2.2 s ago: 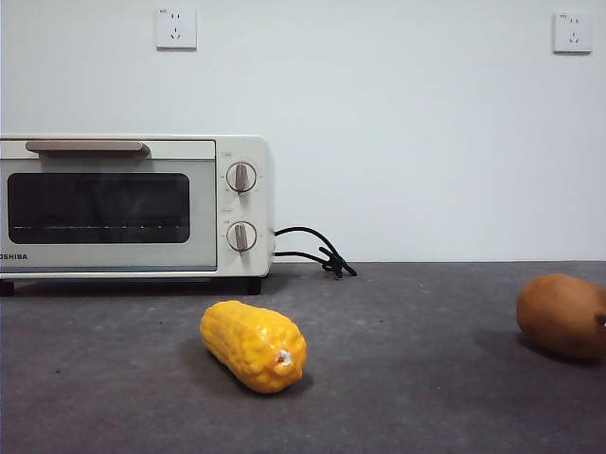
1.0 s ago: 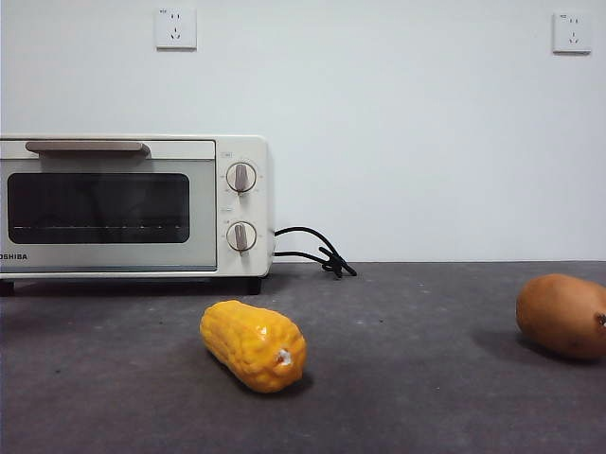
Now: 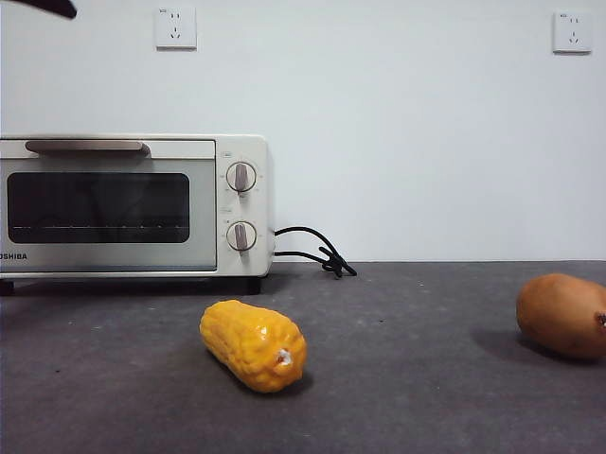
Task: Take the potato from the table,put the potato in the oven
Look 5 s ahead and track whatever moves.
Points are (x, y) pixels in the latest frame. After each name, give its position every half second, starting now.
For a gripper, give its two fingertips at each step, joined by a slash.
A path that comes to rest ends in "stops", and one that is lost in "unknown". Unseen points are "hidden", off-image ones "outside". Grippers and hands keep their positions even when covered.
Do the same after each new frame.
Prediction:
oven door with glass window: (105, 205) (105, 205) (105, 205) (105, 205) (104, 205) (102, 207) (99, 212) (94, 237) (91, 274) stops
left gripper: (74, 16)/(76, 12) (83, 97)/(84, 93) (90, 128)/(93, 125) (72, 140)/(75, 139) (62, 143)/(65, 141) (51, 149)/(55, 147) (46, 163)/(50, 161) (41, 206)/(46, 204) (31, 256)/(37, 254) (33, 239)/(39, 238) (27, 144)/(33, 142)

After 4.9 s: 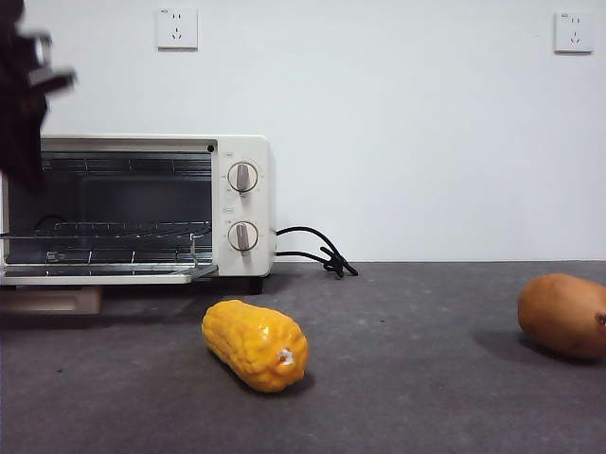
brown potato: (565, 317) (565, 317) (565, 317) (565, 317) (565, 317) (567, 317) (559, 305) (467, 220) (232, 11) (114, 55) (117, 141)
left gripper: (36, 194)/(42, 192) (10, 52)/(16, 50) outside outside outside outside outside outside outside outside outside
right gripper: outside outside outside (545, 138)/(604, 144) (491, 276)/(599, 284) (510, 328)/(604, 328) (524, 317)/(596, 316) (419, 218)/(514, 238) (200, 2)/(248, 44) (76, 40)/(137, 85) (84, 144)/(145, 161)

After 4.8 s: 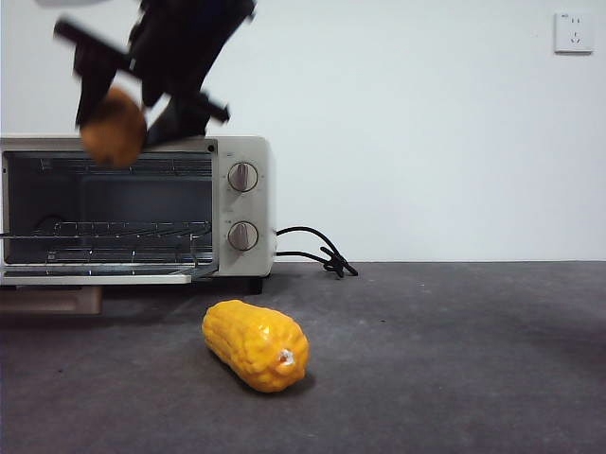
brown potato: (113, 127) (126, 166) (153, 192) (153, 191) (150, 191) (127, 201) (116, 208) (111, 209) stops
right gripper: (79, 127)/(141, 149) (93, 174)/(152, 182) (124, 199)/(177, 205) (125, 196)/(176, 202) (124, 193)/(173, 199) (95, 201)/(157, 208) (91, 207)/(170, 213) (91, 200)/(173, 205) (88, 168)/(180, 175) outside outside

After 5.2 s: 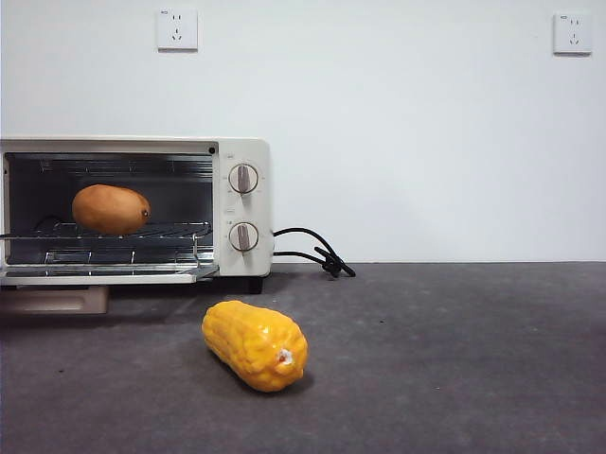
brown potato: (111, 209) (111, 209) (111, 209) (111, 209) (111, 209) (111, 209) (117, 199) (121, 196) (125, 194) (132, 197) (135, 204)
oven door with glass window: (94, 273) (94, 273) (94, 273) (94, 273) (94, 273) (94, 273) (95, 249) (95, 232) (97, 221) (103, 206) (107, 205)

